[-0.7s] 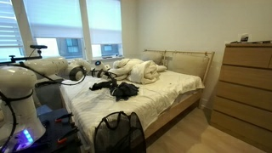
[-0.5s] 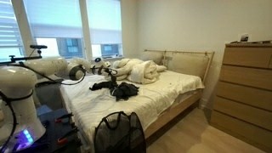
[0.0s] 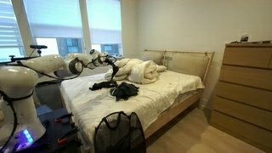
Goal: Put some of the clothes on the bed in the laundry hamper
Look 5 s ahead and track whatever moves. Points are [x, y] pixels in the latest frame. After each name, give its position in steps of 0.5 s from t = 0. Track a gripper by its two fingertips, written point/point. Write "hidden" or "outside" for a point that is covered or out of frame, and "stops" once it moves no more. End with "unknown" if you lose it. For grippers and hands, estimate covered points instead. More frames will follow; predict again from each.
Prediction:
black sock: [114, 74] [116, 71] [115, 70] [112, 68] [111, 66] [111, 66] [112, 66] [115, 63] [121, 55] [124, 49] [123, 43]
gripper: [112, 64]/[112, 64] [115, 60]/[115, 60] [114, 63]/[114, 64] [112, 59]/[112, 59] [111, 56]/[111, 56] [111, 57]/[111, 57] [111, 57]/[111, 57] [113, 55]/[113, 55] [122, 45]/[122, 45] [125, 41]/[125, 41] [123, 31]/[124, 31]

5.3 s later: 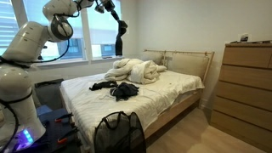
black sock: [121, 37] [110, 28] [98, 21] [98, 18] [97, 14] [110, 12] [117, 11] [124, 9] [127, 27] [133, 134] [130, 150]
gripper: [120, 24]/[120, 24] [112, 13]/[112, 13] outside outside outside outside outside outside outside outside outside

